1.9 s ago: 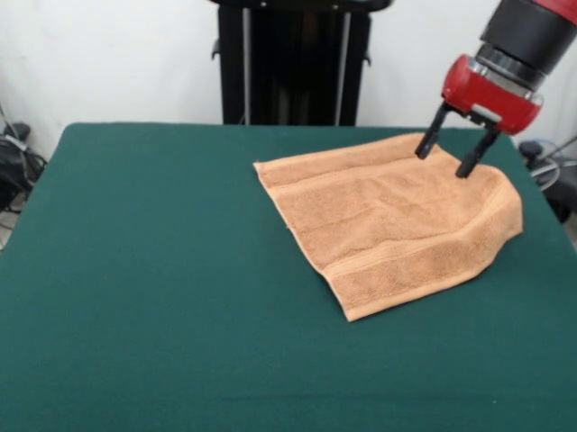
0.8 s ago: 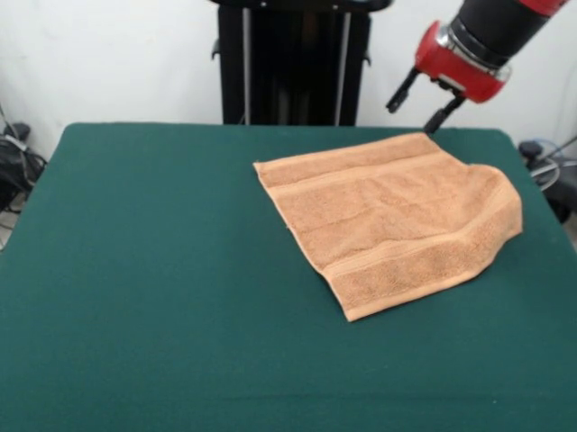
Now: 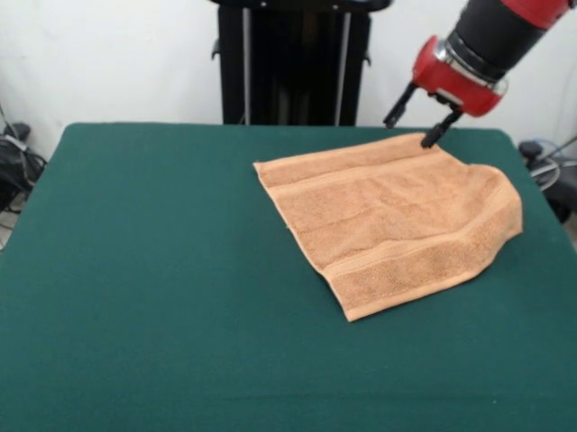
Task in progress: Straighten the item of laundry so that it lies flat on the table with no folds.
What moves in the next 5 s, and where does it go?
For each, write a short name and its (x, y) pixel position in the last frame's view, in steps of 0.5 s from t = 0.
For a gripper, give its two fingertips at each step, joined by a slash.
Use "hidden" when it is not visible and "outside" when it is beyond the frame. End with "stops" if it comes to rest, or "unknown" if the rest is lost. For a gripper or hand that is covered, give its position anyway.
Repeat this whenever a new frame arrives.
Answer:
gripper: (422, 142)/(395, 128) (425, 169)/(398, 156) (444, 186)/(417, 174) (459, 190)/(431, 180) (467, 201)/(438, 192) (470, 212)/(440, 205) (476, 212)/(446, 206) (490, 206)/(460, 200) (502, 202)/(473, 197) (503, 202)/(474, 197) (515, 196)/(486, 192)

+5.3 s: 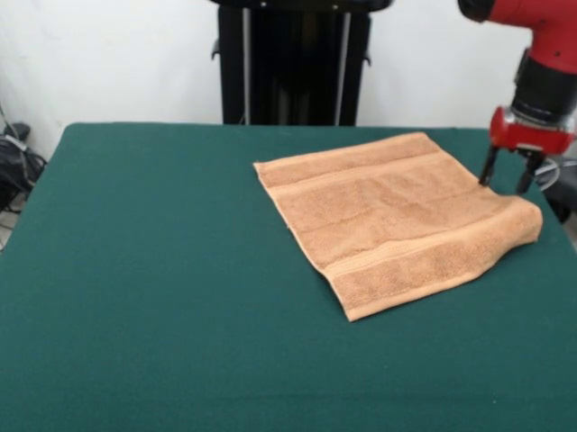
gripper: (521, 192)/(493, 188) (506, 197)/(479, 192) (495, 200)/(468, 195) (491, 203)/(464, 197) (489, 207)/(463, 200) (483, 203)/(458, 196) (486, 195)/(460, 187) (493, 191)/(467, 184) (505, 185)/(478, 178) (518, 177)/(490, 170) (525, 166)/(495, 159)

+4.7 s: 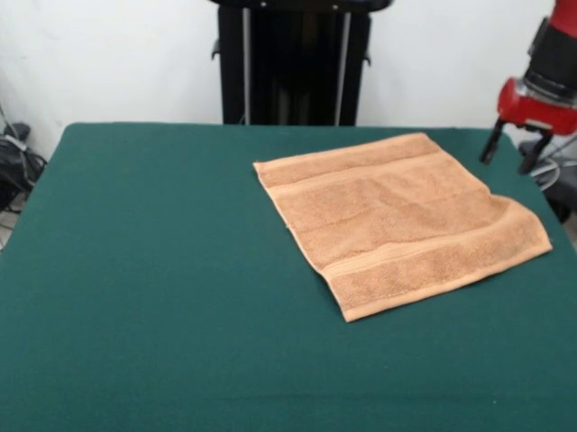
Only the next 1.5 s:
gripper: (522, 173)/(493, 166) (520, 160)/(490, 152) (493, 137)/(463, 128) (490, 127)/(459, 118)

